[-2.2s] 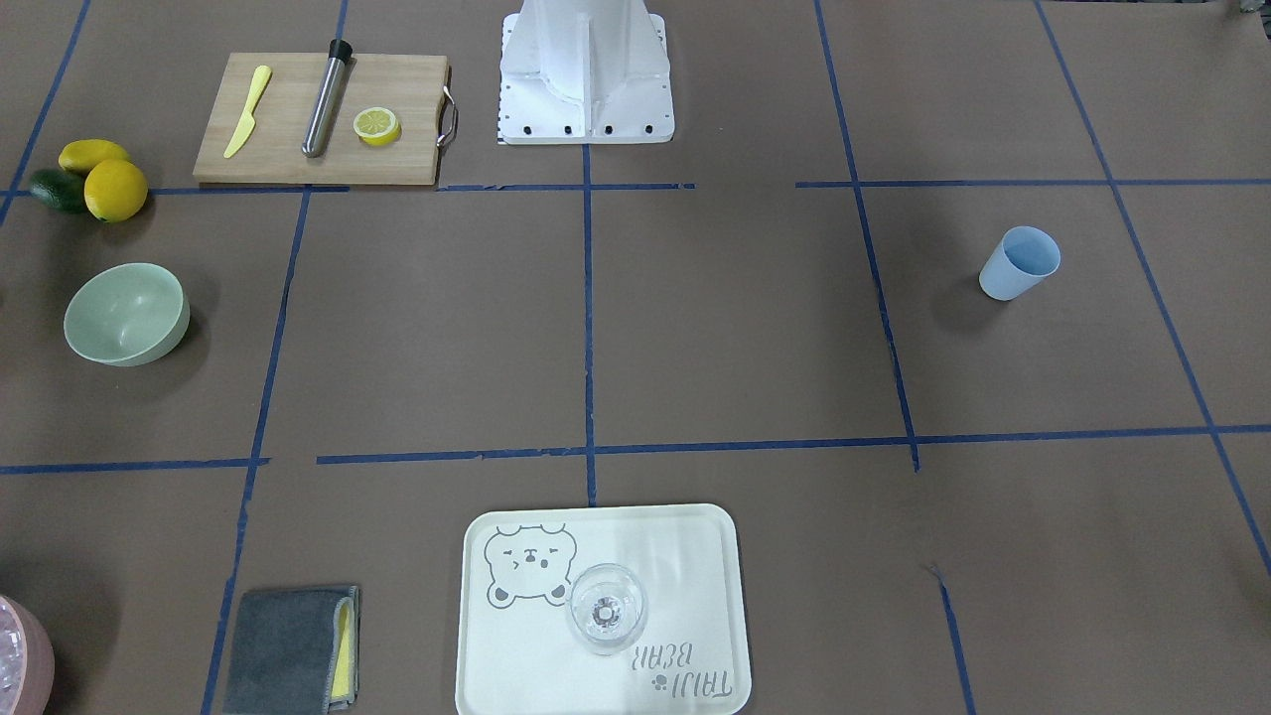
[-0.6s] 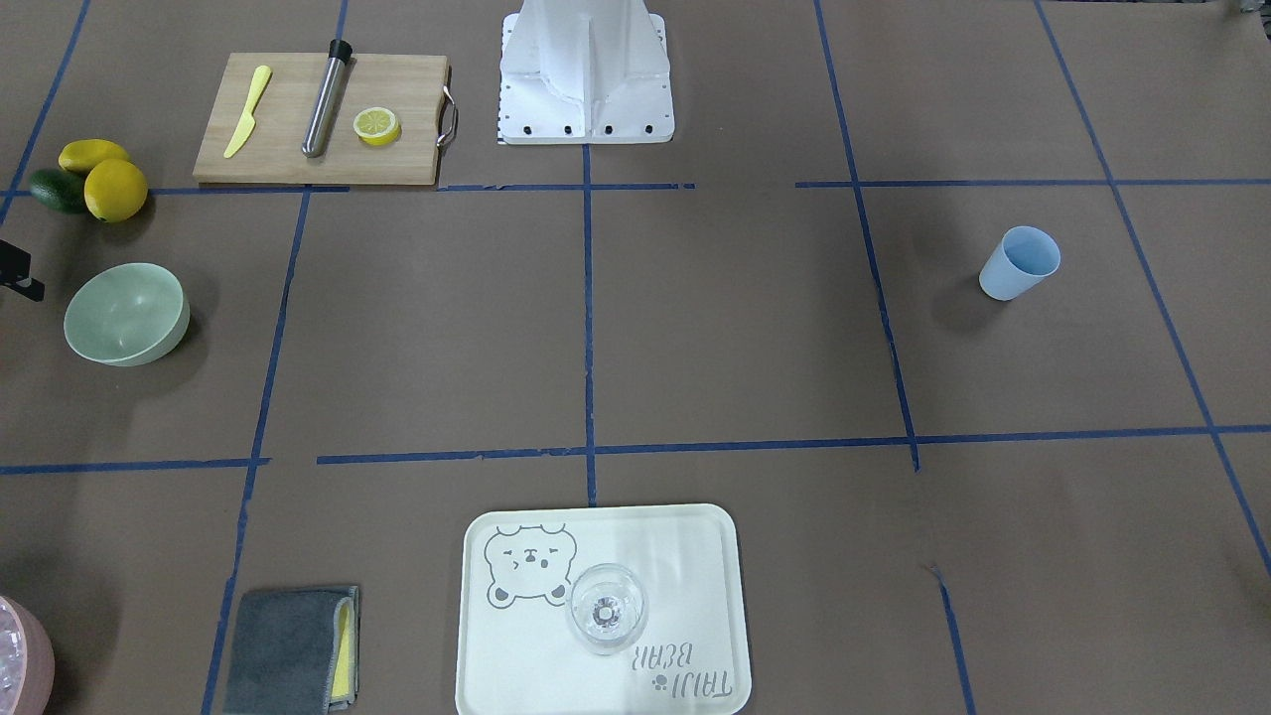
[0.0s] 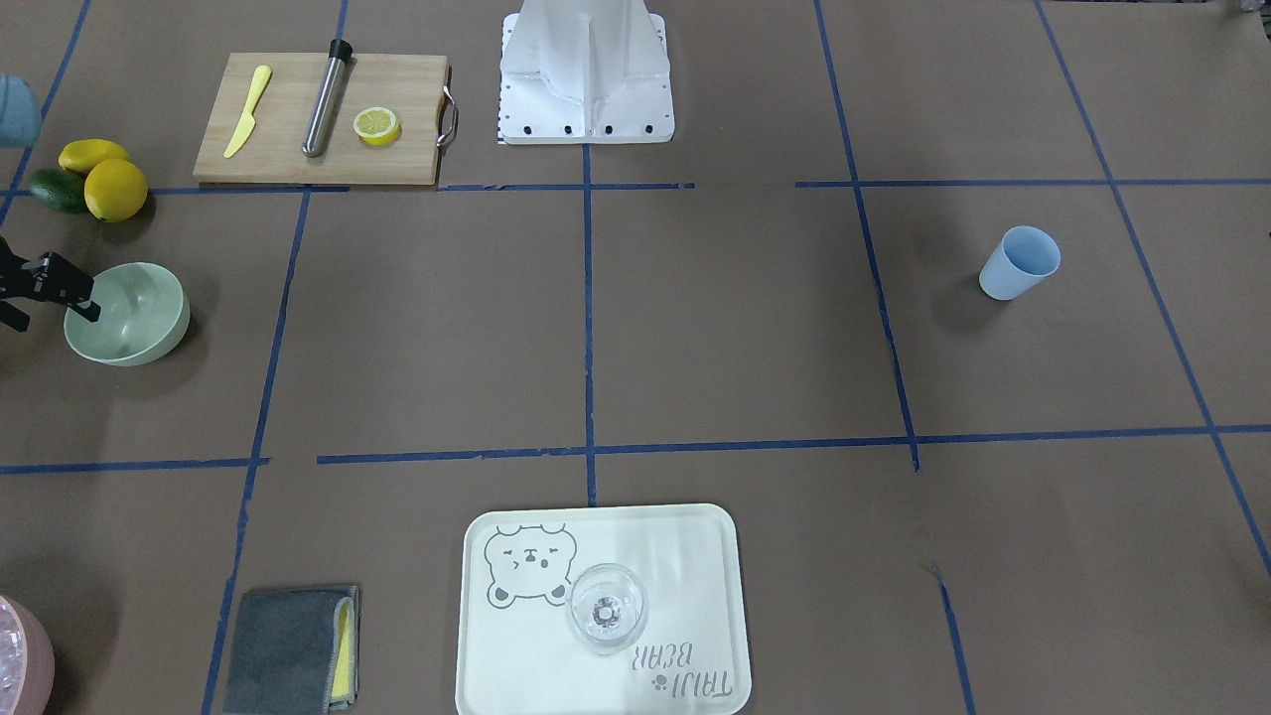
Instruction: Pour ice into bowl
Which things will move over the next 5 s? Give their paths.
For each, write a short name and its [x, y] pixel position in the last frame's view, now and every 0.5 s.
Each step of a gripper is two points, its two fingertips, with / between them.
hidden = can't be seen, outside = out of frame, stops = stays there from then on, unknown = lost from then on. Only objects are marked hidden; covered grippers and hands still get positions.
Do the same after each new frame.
pale green bowl: [127, 314] [127, 314] [237, 307] [366, 298] [513, 291] [660, 284] stops
robot's left gripper: outside outside outside outside/[1248, 250] [1261, 297]/[1191, 262] [1194, 306]/[1127, 270] [1094, 310]/[1021, 285] [1050, 256]/[980, 247] [1060, 198]/[998, 178] [1090, 196]/[1026, 182] [1082, 214]/[1024, 209]
robot's right gripper: [95, 316]/[29, 326] [107, 328]/[69, 333] [145, 321]/[140, 321] [363, 306]/[359, 306] [600, 287]/[596, 287] [627, 285]/[623, 284] [638, 281]/[610, 278] [626, 302]/[565, 295] [612, 311]/[551, 304] stops

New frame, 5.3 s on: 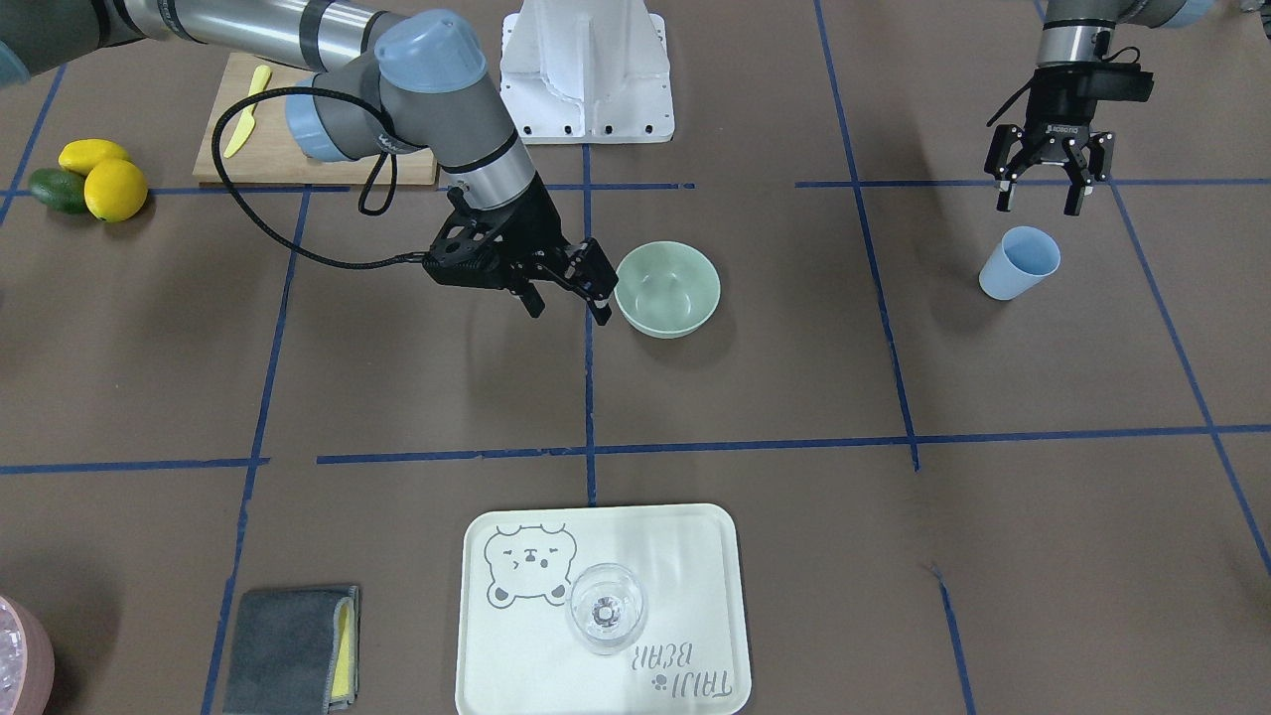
light blue cup: [1019, 262] [1019, 262] [1019, 262] [1020, 263] [1022, 264] [1026, 266] [1007, 263] [987, 260] [919, 259] [850, 258] [794, 258]
robot's left gripper: [1069, 217]/[1005, 214] [1052, 235]/[989, 232] [1043, 246]/[981, 243] [1035, 256]/[973, 254] [1048, 269]/[986, 270] [1058, 288]/[995, 293] [1049, 295]/[1000, 298] [1001, 293]/[953, 287] [913, 298]/[861, 288] [857, 292]/[803, 287] [795, 292]/[747, 291]
robot's right gripper: [603, 319]/[541, 313] [600, 311]/[538, 306] [597, 307]/[535, 303] [592, 300]/[531, 297] [591, 296]/[530, 293] [591, 295]/[529, 292] [591, 295]/[529, 292] [588, 289]/[526, 288] [574, 284]/[514, 283] [559, 288]/[499, 285] [522, 303]/[463, 298]

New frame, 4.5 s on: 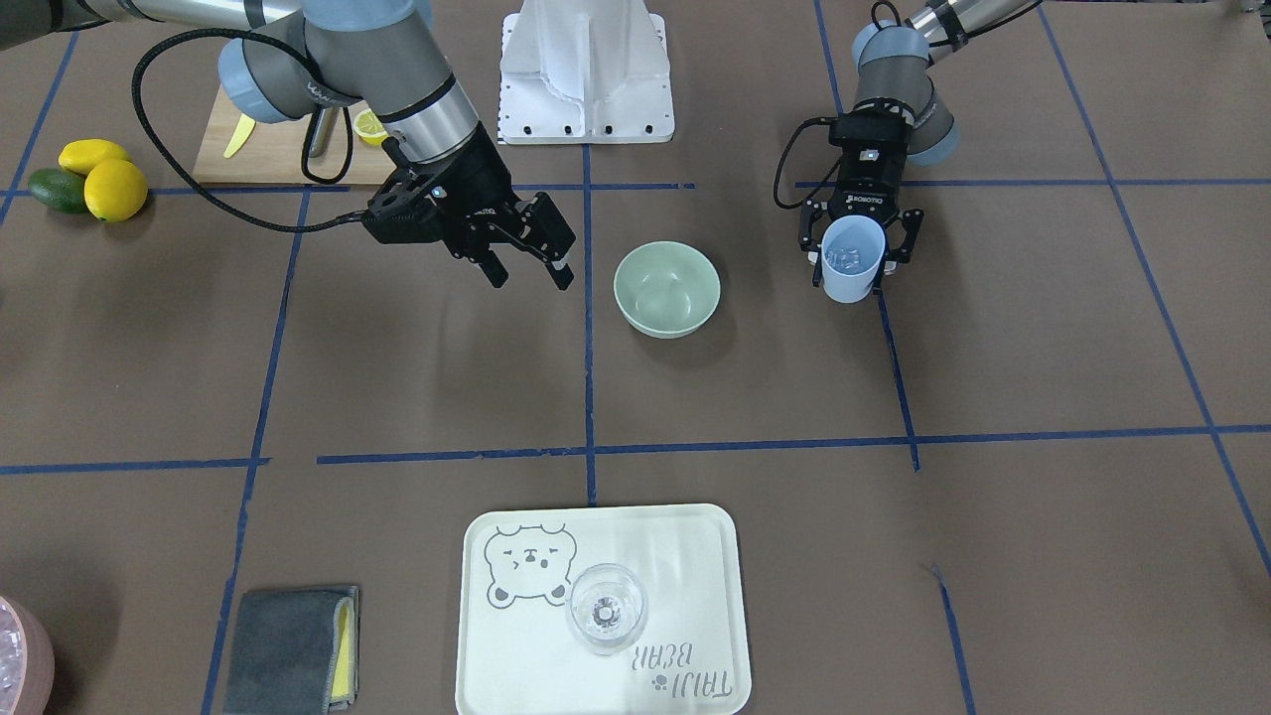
light blue cup: [852, 258] [795, 258] [751, 252] [734, 233] [723, 224] [723, 235] [723, 249] [730, 246] [739, 240] [751, 236] [763, 232]
ice cubes: [850, 262] hidden hidden hidden hidden [671, 284] [665, 298] stops
robot's left gripper: [858, 292]/[805, 287] [796, 292]/[748, 291] [783, 282]/[749, 293] [755, 253]/[743, 271] [723, 231]/[729, 254] [724, 251]/[738, 272] [722, 264]/[743, 283] [733, 255]/[744, 278] [749, 253]/[743, 278] [773, 251]/[751, 276] [787, 251]/[758, 274]
robot's right gripper: [559, 287]/[500, 285] [523, 303]/[464, 298] [505, 316]/[447, 309] [488, 325]/[431, 317] [468, 335]/[411, 324] [465, 335]/[409, 324] [462, 337]/[406, 326] [455, 342]/[399, 330] stops

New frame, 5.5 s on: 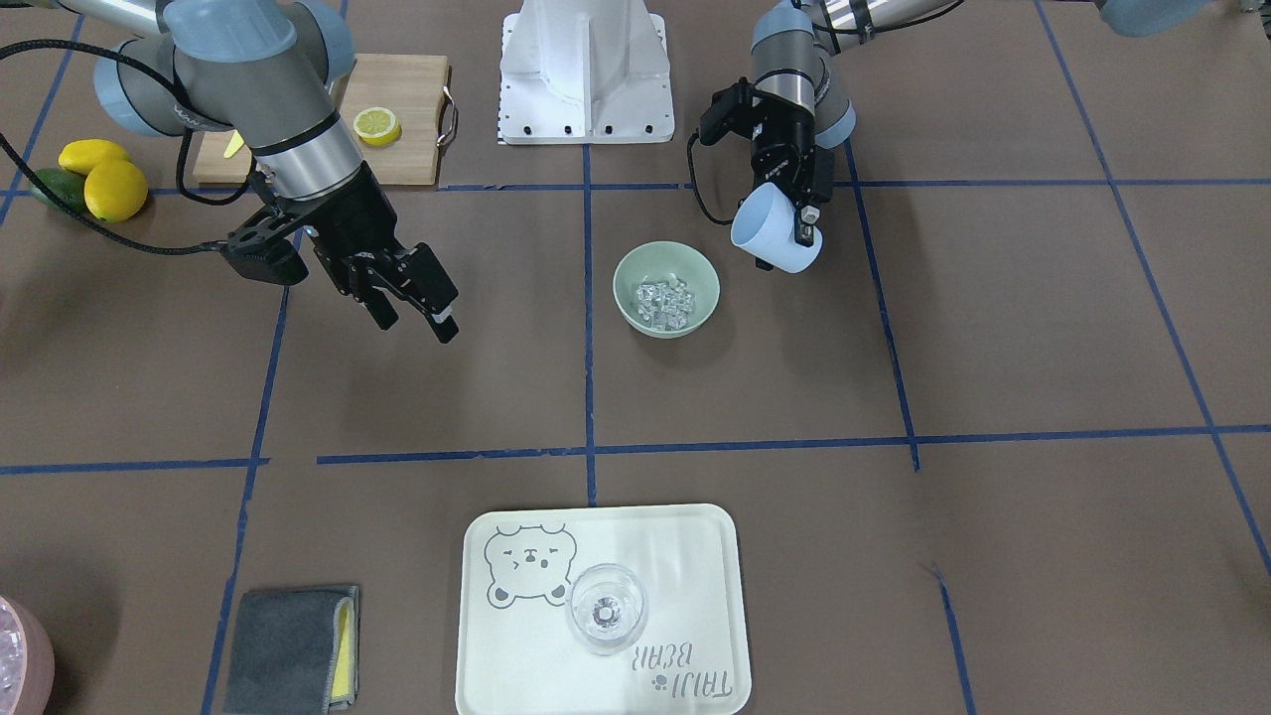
light blue cup: [775, 228] [818, 233] [901, 229] [968, 216] [991, 201] [1015, 229] [1040, 257] [1065, 307] [1092, 343] [1105, 333] [1089, 317]
robot's left gripper: [801, 247]/[765, 269] [841, 252]/[805, 273] [936, 249]/[898, 271] [1014, 227]/[964, 249] [1025, 219]/[970, 238] [1047, 223]/[989, 245] [1077, 253]/[1014, 283] [1128, 337]/[1058, 361] [1118, 391]/[1041, 389] [1155, 372]/[1083, 367] [1182, 357]/[1121, 356]
robot's right gripper: [450, 337]/[394, 326] [447, 328]/[392, 317] [445, 315]/[390, 306] [448, 305]/[392, 298] [447, 300]/[392, 293] [446, 300]/[391, 293] [447, 299]/[392, 293] [453, 296]/[398, 291] stops

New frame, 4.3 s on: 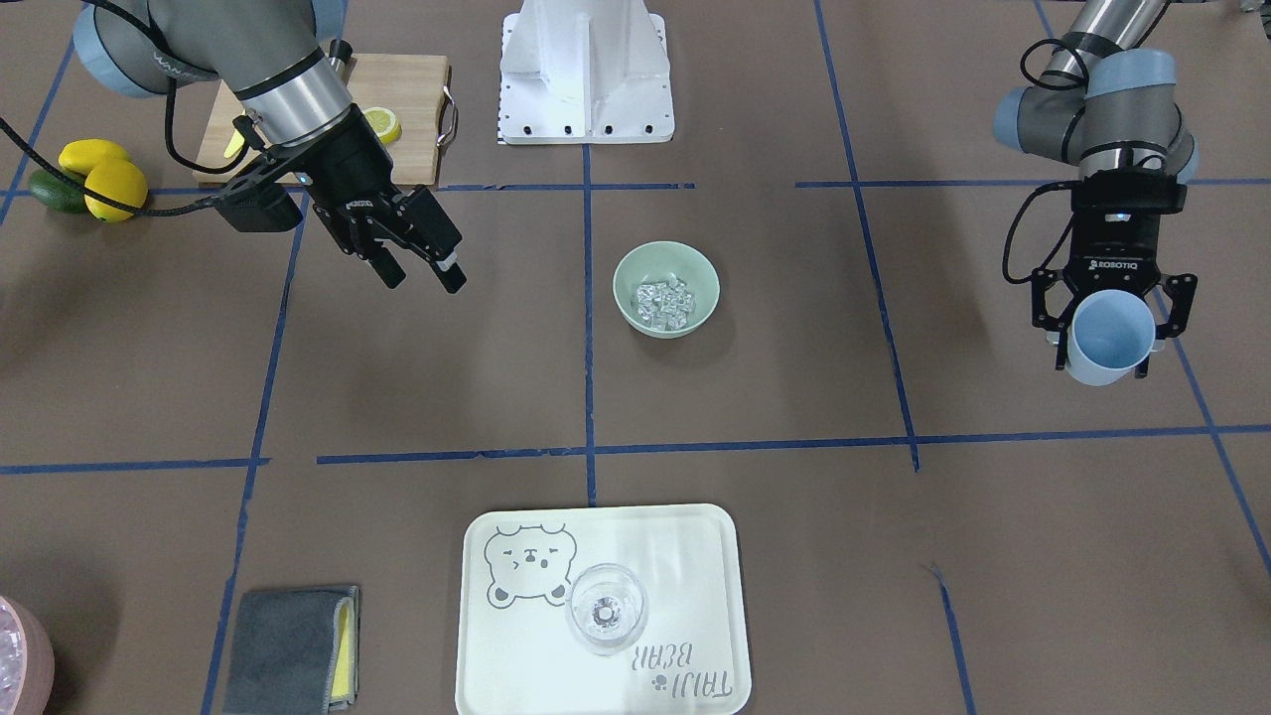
light blue cup: [1110, 338] [1094, 322] [1077, 306] [1057, 289] [1042, 277] stops
robot's left gripper: [1136, 379]/[1063, 372] [1191, 360]/[1126, 359] [1114, 343]/[1061, 340] [1067, 319]/[1018, 318] [1056, 304]/[1008, 304] [1055, 303]/[1007, 303] [1050, 304]/[1002, 303] [1056, 299]/[993, 298] [1077, 271]/[1009, 266] [1083, 243]/[1015, 230] [1120, 226]/[1051, 208]

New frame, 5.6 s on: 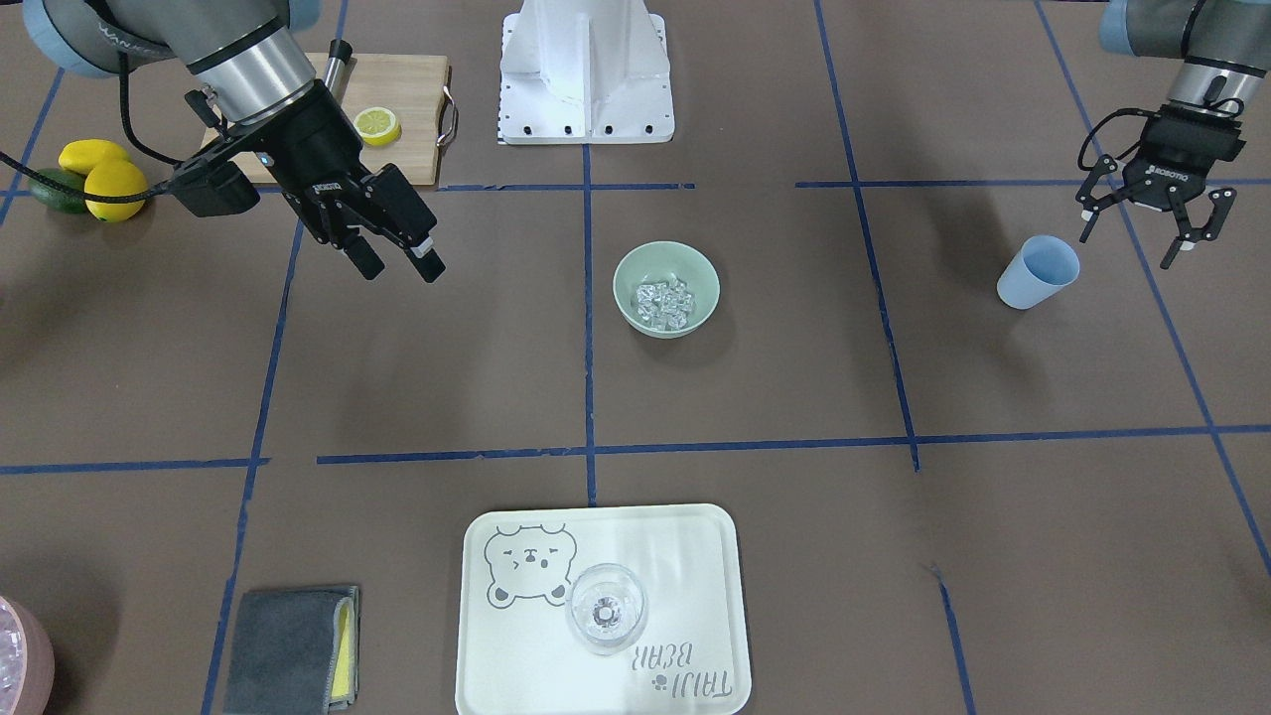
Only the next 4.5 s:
pale green bowl: [667, 290] [667, 290] [667, 290] [667, 290] [667, 290] [667, 290] [667, 290] [632, 292] [500, 299] [367, 306]
ice cubes: [663, 302] [663, 302] [663, 302] [663, 302] [663, 302] [663, 302] [663, 302] [630, 304] [507, 310] [383, 316]
robot's left gripper: [1159, 267]/[1084, 243] [1220, 314]/[1135, 289] [1253, 344]/[1164, 321] [1253, 324]/[1174, 305] [1251, 315]/[1176, 298] stops
robot's right gripper: [436, 278]/[380, 276] [413, 291]/[353, 291] [357, 324]/[290, 325] [427, 312]/[361, 314] [573, 260]/[510, 263] [634, 273]/[573, 273] [648, 292]/[592, 290] [631, 292]/[623, 291] [587, 278]/[584, 277] [364, 306]/[360, 305]

